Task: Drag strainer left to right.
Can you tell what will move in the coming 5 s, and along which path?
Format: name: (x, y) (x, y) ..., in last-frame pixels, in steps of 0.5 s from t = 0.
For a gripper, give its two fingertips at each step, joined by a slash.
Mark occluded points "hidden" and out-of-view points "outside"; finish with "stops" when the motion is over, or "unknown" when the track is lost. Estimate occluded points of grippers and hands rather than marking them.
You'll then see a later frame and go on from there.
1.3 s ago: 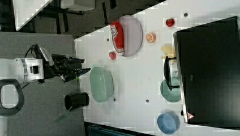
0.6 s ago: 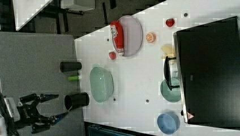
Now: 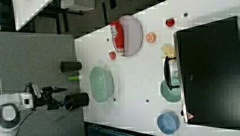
green oval strainer: (101, 84) (101, 84) (101, 84) (101, 84) (104, 84) (108, 84) (112, 83) (120, 83) (130, 82) (140, 81) (144, 80)
robot gripper: (67, 89)/(73, 100) (80, 86)/(82, 96) (91, 85)/(92, 93) (100, 84)/(101, 91) (107, 84)/(107, 90) (111, 84)/(111, 89) (115, 84)/(115, 88) (122, 83)/(122, 87) (130, 82)/(130, 86) (139, 81)/(139, 85) (130, 82)/(131, 89)

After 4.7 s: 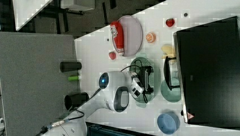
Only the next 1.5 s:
robot gripper: (143, 81)/(143, 85) (120, 82)/(121, 92) (97, 83)/(100, 100) (78, 85)/(81, 106)

